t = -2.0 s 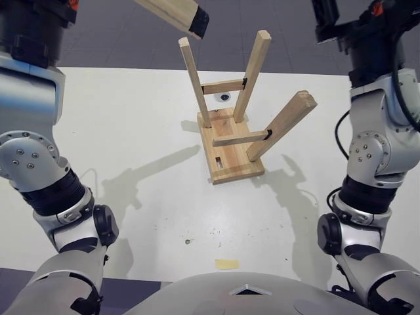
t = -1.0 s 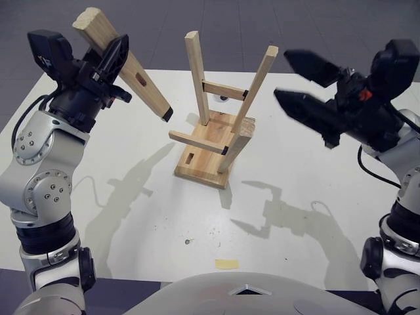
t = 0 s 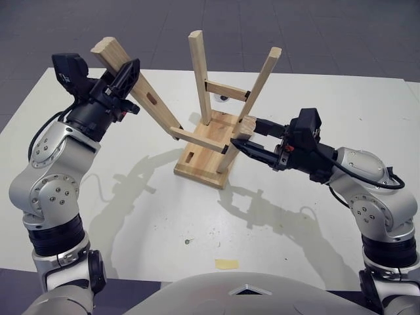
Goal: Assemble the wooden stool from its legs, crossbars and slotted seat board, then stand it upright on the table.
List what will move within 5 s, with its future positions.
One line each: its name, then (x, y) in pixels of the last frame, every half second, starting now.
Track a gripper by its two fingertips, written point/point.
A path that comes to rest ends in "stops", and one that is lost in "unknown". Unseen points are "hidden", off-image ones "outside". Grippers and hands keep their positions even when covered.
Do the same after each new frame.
wooden stool: (217, 127) (227, 121) (227, 121) (227, 120) (228, 118) (226, 116) (236, 123) (237, 123) (237, 123) (236, 123) (238, 126)
slotted wooden stool leg: (139, 89) (161, 112) (166, 109) (172, 106) (177, 106) (177, 109) (190, 116) stops
left gripper: (138, 59)/(123, 63) (158, 85)/(143, 87) (167, 84)/(152, 85) (176, 83)/(161, 83) (181, 83)/(166, 83) (181, 89)/(167, 88) (197, 97)/(182, 97) (201, 76)/(177, 70) (205, 54)/(173, 43) (243, 58)/(204, 26) (246, 61)/(206, 35)
right gripper: (230, 140)/(243, 120) (229, 133)/(244, 116) (228, 132)/(243, 116) (227, 130)/(243, 115) (228, 127)/(244, 111) (228, 127)/(245, 110) (230, 94)/(254, 77) (244, 53)/(271, 46) (259, 12)/(288, 14) (257, 22)/(287, 24) (257, 49)/(288, 51)

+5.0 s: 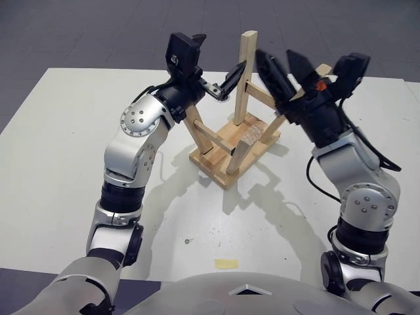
wooden stool: (238, 126) (237, 129) (236, 133) (233, 135) (229, 136) (229, 136) (227, 135) (224, 132) (221, 128) (223, 124) (228, 114)
slotted wooden stool leg: (191, 119) (191, 133) (191, 148) (187, 155) (178, 152) (178, 152) (177, 121) (179, 100) (182, 96) (184, 92) (188, 81)
left gripper: (246, 61)/(206, 35) (224, 110)/(192, 82) (201, 158)/(179, 130) (191, 183)/(172, 155) (198, 172)/(177, 148) (207, 175)/(188, 156) (199, 157)/(187, 144) (192, 137)/(183, 132) (184, 138)/(174, 129) (178, 153)/(166, 134) (181, 141)/(169, 129)
right gripper: (257, 49)/(288, 51) (263, 98)/(288, 91) (269, 147)/(288, 132) (268, 176)/(284, 157) (257, 176)/(274, 158) (256, 170)/(268, 161) (258, 155)/(269, 150) (265, 137)/(275, 136) (273, 137)/(283, 132) (276, 149)/(288, 136) (282, 129)/(294, 124)

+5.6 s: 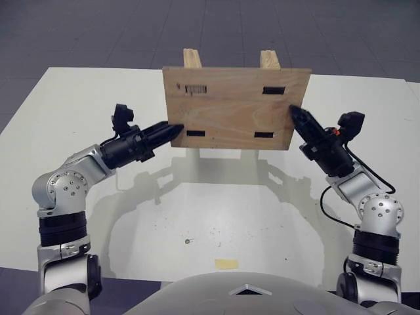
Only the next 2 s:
wooden stool: (234, 102) (243, 72) (238, 66) stops
left gripper: (184, 126)/(173, 122) (188, 66)/(180, 69) (155, 40)/(139, 55) (136, 32)/(103, 46) (139, 35)/(91, 38)
right gripper: (290, 105)/(300, 110) (316, 60)/(325, 66) (311, 63)/(321, 79) (295, 79)/(318, 98) (282, 92)/(321, 107)

